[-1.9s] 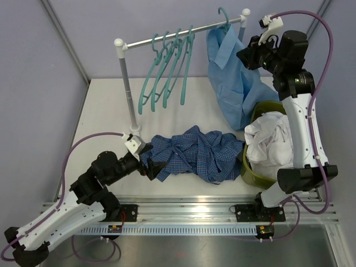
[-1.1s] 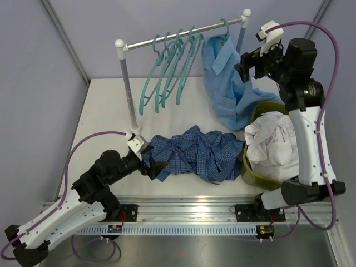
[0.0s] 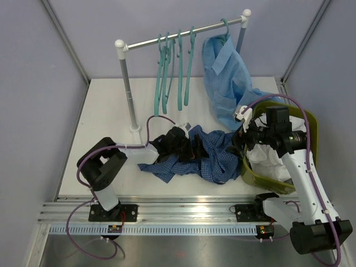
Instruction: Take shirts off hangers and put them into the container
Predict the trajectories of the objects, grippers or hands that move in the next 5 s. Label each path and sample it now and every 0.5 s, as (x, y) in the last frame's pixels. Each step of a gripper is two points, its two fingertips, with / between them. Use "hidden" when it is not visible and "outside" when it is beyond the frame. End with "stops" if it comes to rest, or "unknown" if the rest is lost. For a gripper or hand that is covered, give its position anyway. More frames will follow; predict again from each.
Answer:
dark blue checked shirt: (196, 155) (196, 156) (188, 146) (194, 141) (200, 135) (235, 102) (285, 77) (297, 89) (288, 118) (275, 143) (271, 146)
robot's left gripper: (194, 159)/(209, 156) (194, 158)/(195, 158) (198, 127)/(199, 128) (218, 89)/(219, 90) (228, 85)/(228, 86) (150, 91)/(164, 115) (128, 130)/(145, 146) (130, 134)/(147, 149) (130, 137)/(148, 152) (131, 140)/(148, 155) (134, 140)/(151, 155)
robot's right gripper: (226, 150)/(235, 133) (224, 157)/(230, 140) (211, 157)/(208, 135) (195, 145)/(186, 122) (185, 147)/(185, 147) (230, 94)/(230, 94) (309, 44)/(309, 44) (343, 42)/(343, 42) (318, 101)/(318, 101) (272, 138)/(272, 138) (264, 141)/(272, 139)

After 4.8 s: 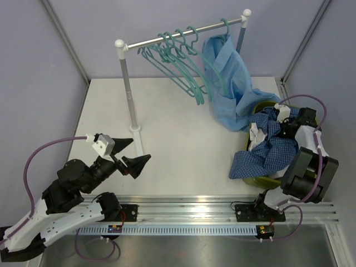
dark blue checked shirt: (271, 145) (270, 149) (272, 149) (275, 148) (277, 144) (276, 140) (275, 137) (278, 138) (281, 139) stops
robot's left gripper: (134, 140)/(150, 155) (134, 140)/(151, 155) (132, 140)/(149, 155) (133, 141)/(150, 155) (136, 142)/(152, 156) (136, 143)/(152, 157) (137, 144)/(153, 157) (136, 143)/(153, 157) (137, 143)/(153, 157) (136, 142)/(153, 156) (141, 143)/(158, 155)
robot's right gripper: (265, 141)/(268, 141) (270, 139)/(285, 135) (275, 133)/(293, 123) (232, 154)/(235, 133) (225, 177)/(222, 158) (235, 184)/(233, 172) (233, 144)/(233, 144) (271, 145)/(271, 145) (262, 156)/(275, 151) (270, 124)/(289, 114) (233, 63)/(250, 56)

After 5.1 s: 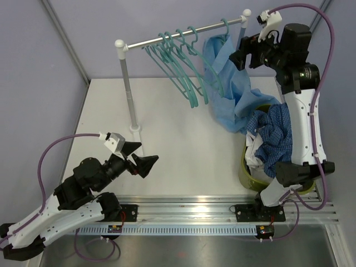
light blue shirt: (233, 88) (233, 87) (233, 84) (234, 83) (230, 99) (227, 119) (222, 125) (212, 125) (207, 125) stops
teal plastic hanger: (224, 50) (224, 49) (224, 45) (225, 46) (221, 80) (213, 117) (204, 135) (193, 133) (187, 130) stops
robot's left gripper: (142, 143)/(158, 155) (142, 145)/(159, 157) (142, 146)/(158, 157) (141, 146)/(157, 157) (142, 147)/(158, 158) (142, 147)/(158, 158) (147, 150)/(163, 159) (160, 156)/(174, 162) (162, 143)/(177, 145) (170, 131)/(171, 131) (152, 126)/(152, 126)
robot's right gripper: (231, 57)/(248, 50) (229, 61)/(238, 58) (233, 57)/(234, 56) (235, 55)/(236, 55) (232, 95)/(233, 95) (222, 129)/(223, 128) (207, 152)/(208, 152) (201, 147)/(201, 146) (200, 143)/(200, 142) (205, 141)/(205, 140) (210, 138)/(210, 136)

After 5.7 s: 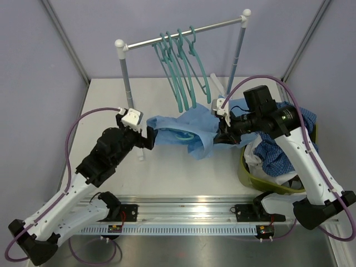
light blue shirt: (203, 129) (203, 133) (203, 136) (202, 137) (201, 139) (198, 148) (199, 150) (198, 147) (195, 150) (193, 153) (192, 154)
teal plastic hanger: (186, 132) (187, 136) (188, 139) (187, 140) (185, 147) (187, 153) (187, 153) (186, 150) (184, 153) (182, 156) (183, 157)
robot's left gripper: (138, 122)/(157, 131) (148, 132)/(159, 153) (172, 133)/(177, 154) (179, 141)/(181, 146) (178, 144)/(178, 144) (178, 141)/(178, 141) (179, 137)/(180, 137) (180, 135)/(181, 135) (175, 146)/(175, 146) (168, 146)/(169, 147) (176, 149)/(176, 150)
robot's right gripper: (213, 141)/(213, 140) (212, 139)/(213, 138) (206, 142)/(206, 141) (204, 141)/(204, 140) (204, 146)/(206, 129) (200, 149)/(206, 133) (195, 140)/(195, 140) (185, 132)/(185, 132) (176, 152)/(176, 152) (183, 156)/(180, 135) (209, 155)/(202, 133)

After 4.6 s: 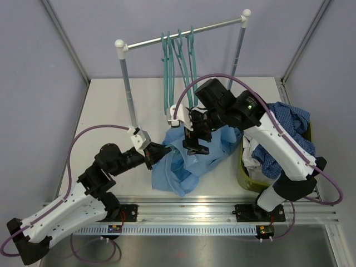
light blue shirt: (192, 154) (192, 154) (193, 153) (198, 149) (203, 143) (205, 141) (207, 138) (206, 135) (206, 133) (204, 132) (203, 136)
teal plastic hanger: (182, 156) (183, 157) (184, 156) (187, 148) (190, 137) (191, 137) (191, 138) (188, 134) (187, 129) (185, 125) (184, 128)
robot's left gripper: (171, 147)/(171, 148) (177, 149)/(177, 150) (180, 150)/(180, 150) (163, 135)/(174, 147) (159, 151)/(174, 153) (172, 157)/(178, 156) (154, 144)/(154, 144) (151, 141)/(151, 141) (142, 138)/(152, 141) (144, 135)/(151, 137) (148, 143)/(152, 144)
robot's right gripper: (188, 153)/(186, 131) (209, 156)/(202, 135) (202, 149)/(202, 148) (204, 147)/(204, 145) (208, 136)/(209, 134) (209, 133)/(210, 131) (216, 136)/(216, 134) (213, 129)/(213, 127) (214, 124)/(215, 122) (215, 119)/(215, 117) (215, 117)/(216, 115)

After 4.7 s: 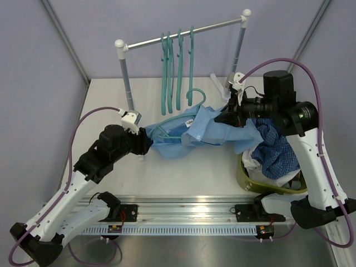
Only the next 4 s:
light blue shirt: (204, 133) (201, 139) (199, 145) (196, 151) (196, 150) (196, 150) (194, 150) (194, 149) (199, 141)
teal plastic hanger: (185, 123) (183, 133) (182, 143) (181, 153) (180, 151) (180, 151) (177, 153) (180, 149) (177, 146)
robot's left gripper: (144, 138)/(152, 141) (147, 145)/(158, 150) (140, 136)/(154, 155) (163, 144)/(169, 160) (166, 148)/(170, 163) (175, 160)/(175, 162) (175, 161)/(176, 162) (182, 152)/(183, 153) (173, 154)/(174, 155)
robot's right gripper: (215, 118)/(216, 116) (215, 112)/(216, 111) (213, 131)/(213, 129) (201, 143)/(201, 141) (200, 140)/(199, 138) (200, 141)/(199, 138) (199, 134)/(204, 116) (189, 141)/(195, 129) (204, 121)/(204, 121)

